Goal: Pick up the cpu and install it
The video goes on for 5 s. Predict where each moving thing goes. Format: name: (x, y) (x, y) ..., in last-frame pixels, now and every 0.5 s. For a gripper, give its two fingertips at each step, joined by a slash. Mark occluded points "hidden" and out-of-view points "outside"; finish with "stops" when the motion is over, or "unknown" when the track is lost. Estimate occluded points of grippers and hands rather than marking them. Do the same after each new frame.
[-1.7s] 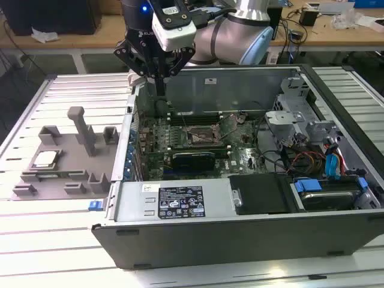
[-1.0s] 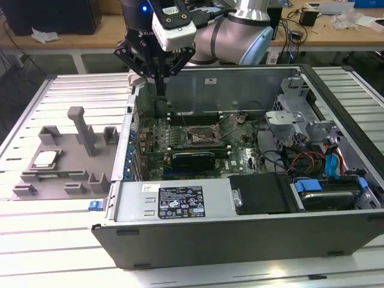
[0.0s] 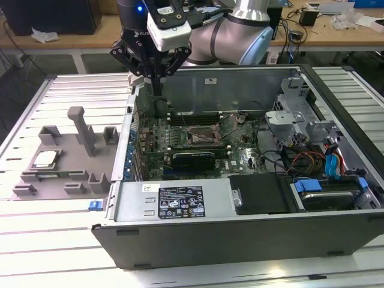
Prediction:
gripper: (161, 98)/(161, 98) (156, 99)/(155, 99) (152, 99)/(152, 99) (147, 99)/(147, 99) (142, 99)/(142, 99) (136, 99)/(135, 99) (129, 99)/(128, 99) (123, 100)/(122, 100) (117, 100)/(116, 100) (110, 100)/(110, 100) (104, 100)/(104, 100)

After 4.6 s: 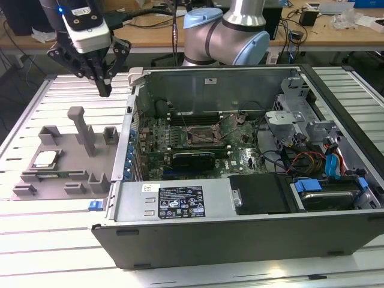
gripper: (109, 100)/(108, 100) (102, 100)/(102, 100) (94, 101)/(94, 101) (85, 101)/(84, 101) (77, 101)/(77, 101) (72, 100)/(72, 100) (66, 98)/(66, 98) (62, 98)/(62, 98) (57, 97)/(57, 97) (54, 96)/(54, 96) (51, 96)/(51, 96)

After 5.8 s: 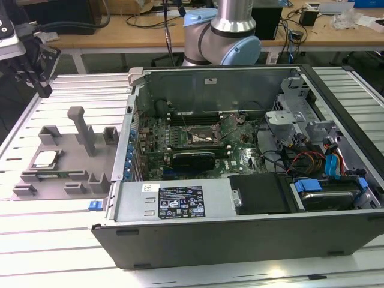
gripper: (49, 100)/(48, 100) (47, 103)/(46, 103) (44, 107)/(44, 107) (42, 109)/(42, 109) (40, 113)/(40, 113) (41, 117)/(41, 117) (41, 119)/(40, 119) stops

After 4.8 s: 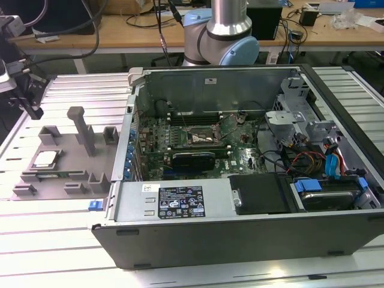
gripper: (40, 121)/(40, 121) (40, 123)/(39, 123) (40, 124)/(39, 124) (38, 128)/(38, 128) (36, 133)/(36, 133) (36, 139)/(36, 139) (37, 143)/(37, 143) (39, 146)/(39, 146) (42, 150)/(41, 150) (44, 153)/(44, 153) (46, 156)/(46, 156)

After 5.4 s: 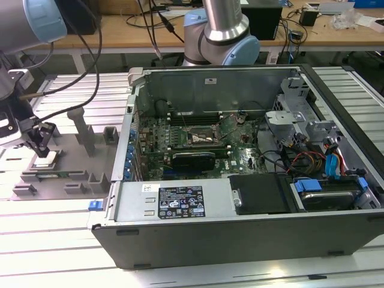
gripper: (47, 158)/(47, 158) (46, 160)/(46, 160) (46, 160)/(45, 160) (48, 160)/(43, 160) (53, 159)/(37, 160) stops

